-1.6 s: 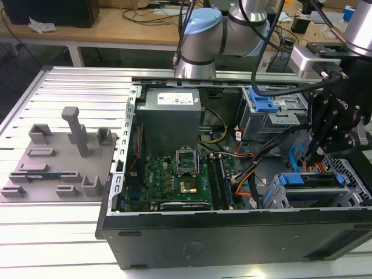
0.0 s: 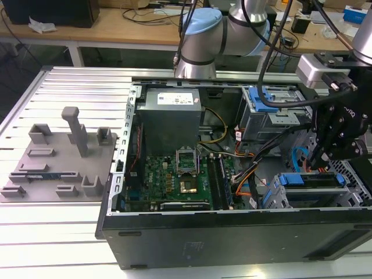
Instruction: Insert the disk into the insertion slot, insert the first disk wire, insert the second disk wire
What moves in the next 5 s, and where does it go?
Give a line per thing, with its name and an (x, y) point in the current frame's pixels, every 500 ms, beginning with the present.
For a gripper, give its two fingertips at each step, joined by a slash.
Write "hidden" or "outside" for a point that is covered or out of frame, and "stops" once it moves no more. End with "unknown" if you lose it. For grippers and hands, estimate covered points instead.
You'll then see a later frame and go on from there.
gripper: (318, 161)/(320, 164) (318, 161)/(320, 164) (317, 161)/(319, 164) (317, 161)/(319, 164) (318, 163)/(320, 166) (318, 164)/(320, 167) (319, 165)/(321, 168) (319, 166)/(321, 169) (319, 167)/(321, 170) stops

